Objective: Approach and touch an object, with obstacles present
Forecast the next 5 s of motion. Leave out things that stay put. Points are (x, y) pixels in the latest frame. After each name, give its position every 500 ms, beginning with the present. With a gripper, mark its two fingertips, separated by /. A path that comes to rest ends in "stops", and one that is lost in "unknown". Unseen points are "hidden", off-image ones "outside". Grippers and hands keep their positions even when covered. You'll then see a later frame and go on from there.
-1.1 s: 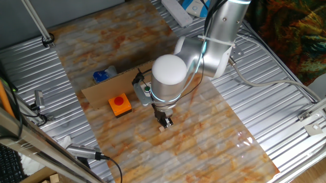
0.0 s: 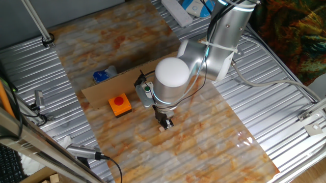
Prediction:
gripper: (161, 123)/(161, 123) (158, 124)/(158, 124) (158, 124)/(158, 124) (159, 125)/(159, 125) (159, 126)/(159, 126) (160, 126)/(160, 126) (158, 125)/(158, 125) (156, 121)/(156, 121) (157, 115)/(157, 115) (164, 108)/(164, 108) (168, 105)/(168, 105)

